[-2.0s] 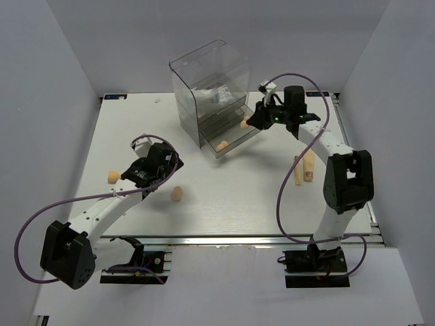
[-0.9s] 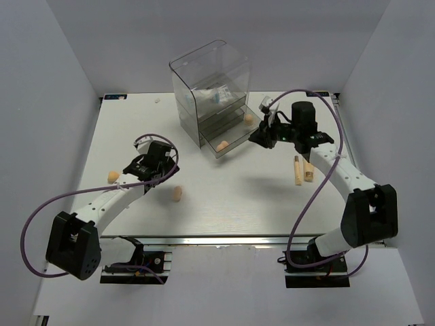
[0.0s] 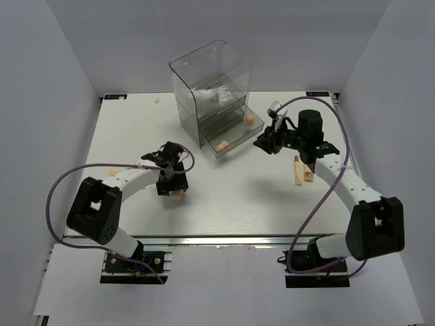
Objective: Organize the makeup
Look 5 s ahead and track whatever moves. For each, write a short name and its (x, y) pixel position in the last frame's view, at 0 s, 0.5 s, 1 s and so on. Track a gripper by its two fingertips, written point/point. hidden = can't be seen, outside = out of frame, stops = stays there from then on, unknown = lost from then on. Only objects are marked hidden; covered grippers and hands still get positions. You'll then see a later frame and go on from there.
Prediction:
contoured peach makeup sponge: (177, 194) (184, 176) hidden hidden (234, 134) (236, 136) stops
orange teardrop makeup sponge: (114, 177) (114, 177) (114, 177) (114, 177) (114, 177) hidden hidden (115, 177) (117, 176) (124, 176) (185, 165)
robot's left gripper: (169, 193)/(184, 190) (182, 181)/(184, 180) (222, 134)/(224, 135) (227, 127)/(234, 131) (229, 118)/(236, 121) (163, 127)/(181, 117) (121, 185)/(130, 166) (108, 188)/(118, 172) (112, 183)/(118, 172) (119, 177)/(121, 174) (188, 163)/(191, 162)
robot's right gripper: (253, 142)/(257, 138) (256, 140)/(260, 136) (271, 132)/(276, 128) (273, 136)/(278, 133) (272, 137)/(278, 133) (264, 148)/(269, 142) (262, 151)/(266, 145) stops

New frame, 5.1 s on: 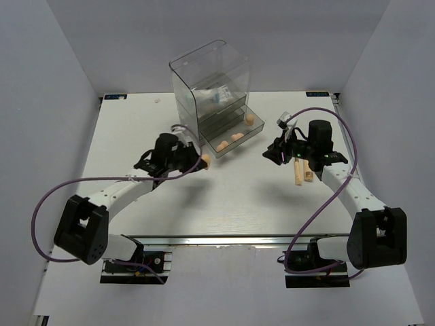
round peach makeup sponge: (249, 120) (249, 120) (249, 120) (249, 120) (245, 115) (243, 113) (243, 113) (243, 113) (242, 113) (240, 113) (236, 113)
contoured peach makeup sponge: (237, 137) (237, 137) (237, 137) (237, 137) (231, 129) (228, 125) stops
orange teardrop makeup sponge: (205, 162) hidden (217, 131) (222, 133) (216, 134) (213, 133) (215, 126) stops
contoured peach makeup sponge: (222, 145) (222, 145) (222, 145) (222, 145) (215, 140) (211, 137) (212, 137) (215, 138) stops
clear organizer drawer: (230, 130) (230, 130) (230, 130) (230, 130) (225, 126) stops
robot's left gripper: (204, 164)/(207, 164) (228, 129)/(231, 130) (223, 118)/(229, 120) (191, 127)/(196, 126) (169, 150)/(175, 146) (169, 153)/(179, 146) (169, 153)/(180, 147) (169, 156)/(180, 149) stops
robot's right gripper: (263, 153)/(267, 148) (265, 152)/(270, 146) (264, 151)/(267, 147) (247, 145)/(247, 145) (235, 138)/(235, 138) (242, 126)/(250, 123) (241, 117)/(249, 114) (241, 114)/(247, 112) (238, 114)/(244, 112) (242, 112)/(242, 112) (239, 112)/(239, 112)

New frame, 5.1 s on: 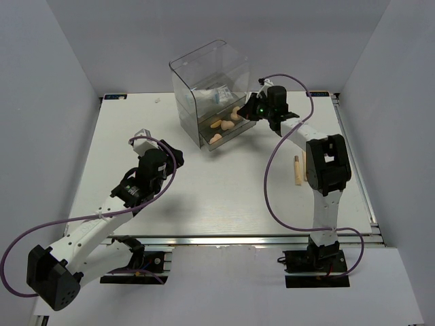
round peach makeup sponge: (236, 113) (239, 119) (243, 122) (242, 120) (235, 113) hidden hidden hidden hidden hidden hidden
contoured peach makeup sponge: (215, 139) (215, 139) (215, 139) (214, 137) (206, 130) hidden hidden hidden hidden hidden hidden
clear organizer drawer: (224, 124) (224, 124) (224, 124) (222, 123) (214, 116) (212, 113) stops
robot's left gripper: (169, 158)/(180, 151) (168, 159)/(180, 152) (176, 154)/(176, 154) (179, 153)/(183, 151) (176, 154)/(187, 149) (196, 153)/(196, 153) (229, 140)/(236, 140) (206, 152)/(217, 151) (179, 162)/(193, 157) (176, 165)/(191, 160) (176, 165)/(190, 160)
robot's right gripper: (239, 112)/(239, 112) (237, 114)/(242, 116) (240, 115)/(240, 115) (240, 143)/(240, 143) (227, 126)/(228, 122) (234, 126)/(234, 126) (268, 129)/(272, 129) (231, 130)/(236, 133) (219, 128)/(223, 132) (219, 121)/(221, 123) (220, 122)/(220, 122)

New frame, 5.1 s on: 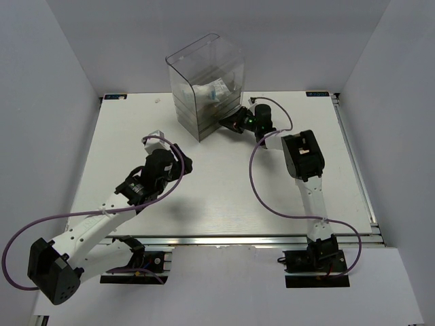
clear organizer drawer: (210, 118) (223, 127) stops
slim beige makeup tube: hidden (298, 170) (298, 170) (298, 170) (298, 170) (286, 156) (270, 136) hidden (229, 122) stops
robot's left gripper: (176, 165)/(190, 160) (176, 163)/(192, 157) (185, 153)/(188, 152) (185, 158)/(202, 152) (189, 158)/(205, 153) (187, 160)/(204, 154) (186, 160)/(203, 154) (179, 159)/(195, 153) (177, 160)/(194, 154) (180, 159)/(196, 153) (184, 160)/(199, 154)
robot's right gripper: (221, 122)/(221, 122) (234, 135)/(238, 140) (244, 142)/(252, 141) (292, 145)/(302, 143) (294, 162)/(303, 160) (294, 166)/(297, 165) (263, 131)/(264, 130) (229, 116)/(228, 114) (228, 112)/(228, 105) (301, 138)/(318, 137) (304, 168)/(323, 169)

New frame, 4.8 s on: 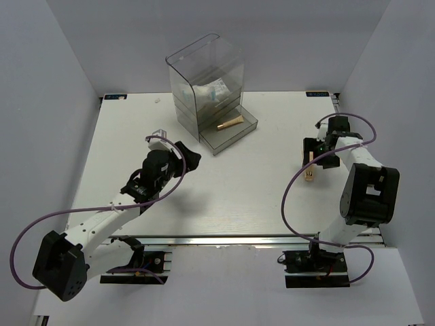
clear organizer drawer: (226, 129) (226, 129) (226, 129) (226, 129) (226, 129) (226, 129) (225, 129) (220, 125) (212, 119) stops
wide beige makeup tube: (309, 166) (307, 164) (264, 136) (229, 129) (227, 133) (227, 134) (227, 133) (221, 127) hidden hidden hidden
robot's left gripper: (183, 160)/(199, 155) (183, 159)/(199, 154) (181, 160)/(197, 154) (174, 159)/(190, 153) (172, 162)/(188, 155) (181, 159)/(181, 159) (180, 159)/(181, 159) (179, 162)/(180, 162) (180, 162)/(181, 162) (181, 161)/(181, 161) (176, 158)/(191, 150)
robot's right gripper: (304, 167)/(323, 167) (306, 170)/(316, 170) (270, 150)/(273, 148) (234, 124)/(234, 119) (230, 126)/(230, 112) (246, 128)/(246, 128) (243, 154)/(243, 154) (228, 136)/(233, 139) (219, 125)/(227, 131) (221, 127)/(227, 131) (235, 134)/(249, 133)

